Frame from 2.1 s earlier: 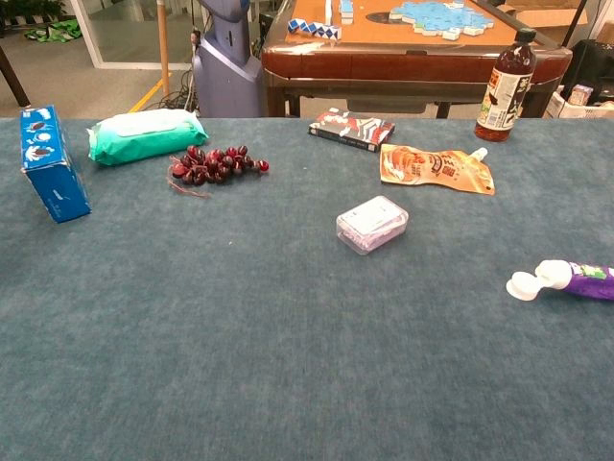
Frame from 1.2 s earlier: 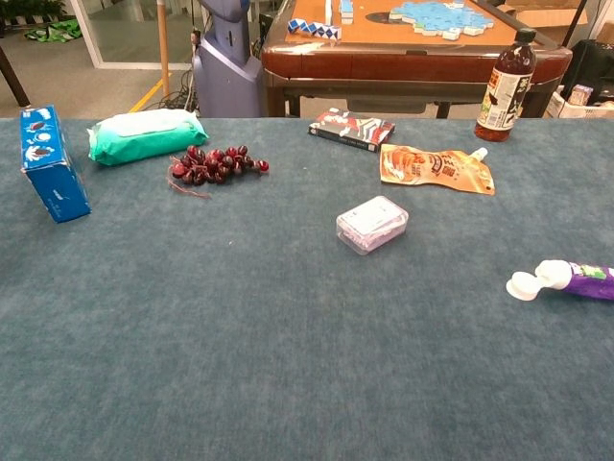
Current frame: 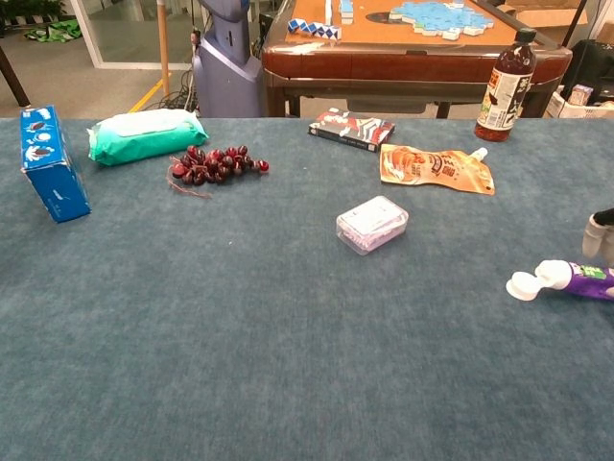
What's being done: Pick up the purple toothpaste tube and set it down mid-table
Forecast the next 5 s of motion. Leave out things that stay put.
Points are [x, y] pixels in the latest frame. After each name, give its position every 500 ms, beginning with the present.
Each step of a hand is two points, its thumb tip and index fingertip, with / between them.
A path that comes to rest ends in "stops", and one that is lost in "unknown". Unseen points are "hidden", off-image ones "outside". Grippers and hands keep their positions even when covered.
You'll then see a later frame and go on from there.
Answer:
purple toothpaste tube: [602, 281] [602, 281] [600, 279] [575, 261] [531, 224] [458, 195] [380, 179] [317, 186] [266, 191] [250, 188] [242, 194]
left robot hand: outside outside outside outside [0, 182]/[19, 75] [19, 202]/[59, 85] [62, 234]/[116, 143] [116, 204]/[144, 94] [141, 192]/[146, 90] [148, 187]/[149, 94] [155, 176]/[154, 86]
right robot hand: [607, 292]/[588, 255] [595, 298]/[578, 263] [591, 291]/[580, 264] [572, 272]/[562, 241] [523, 230]/[510, 200] [453, 203]/[444, 165] [377, 187]/[366, 150] [314, 195]/[304, 158] [262, 198]/[257, 163] [245, 195]/[242, 161] [236, 201]/[232, 167]

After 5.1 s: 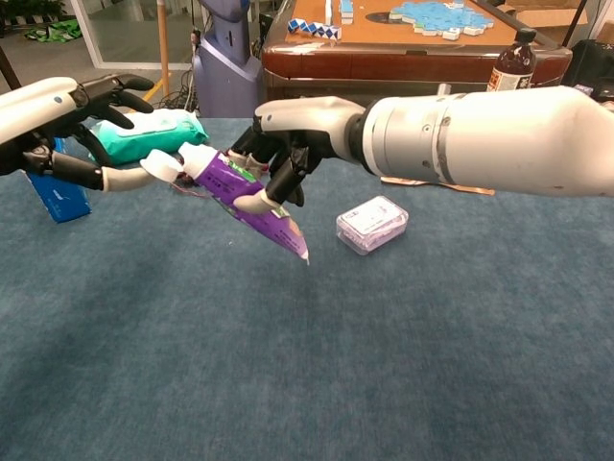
purple toothpaste tube: [240, 195] [230, 201] [235, 203] [274, 198] [283, 205] [222, 210] [157, 204] [128, 192] [112, 192] [110, 194] [117, 199]
left robot hand: [156, 174]/[154, 85] [161, 160]/[162, 81] [151, 167]/[159, 83] [119, 170]/[126, 80] [61, 64]/[97, 52] [49, 1]/[107, 17] [75, 0]/[131, 11] [106, 11]/[157, 38] [132, 22]/[178, 52] [142, 31]/[185, 60] [139, 39]/[180, 68]
right robot hand: [234, 203]/[230, 168] [225, 209]/[223, 175] [228, 211]/[225, 177] [269, 205]/[261, 170] [277, 212]/[271, 177] [214, 219]/[218, 178] [149, 216]/[164, 172] [121, 205]/[137, 165] [104, 203]/[120, 163] [100, 204]/[115, 164] [107, 208]/[120, 168]

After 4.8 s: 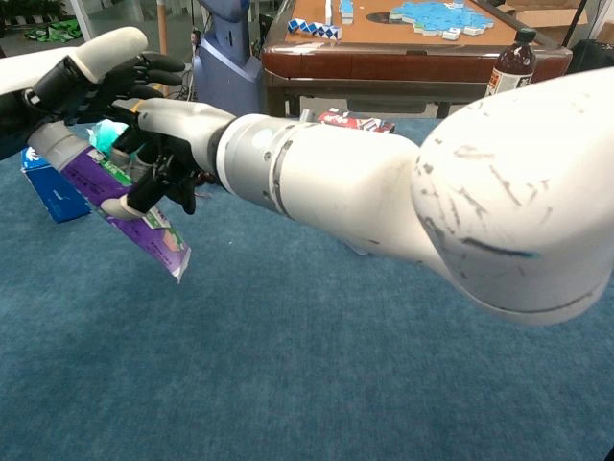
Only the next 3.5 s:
purple toothpaste tube: [111, 196] [125, 203] [189, 213] [244, 241] [244, 282] [240, 302] [242, 305] [243, 306]
left robot hand: [145, 37]/[185, 65] [130, 42]/[172, 71] [81, 25]/[126, 57] [60, 20]/[105, 52] [54, 26]/[98, 55] [49, 31]/[91, 54] outside outside
right robot hand: [102, 206]/[115, 165] [114, 212]/[128, 173] [184, 224]/[178, 186] [239, 251]/[221, 219] [259, 274]/[213, 210] [337, 229]/[296, 163] [442, 168]/[421, 130] outside

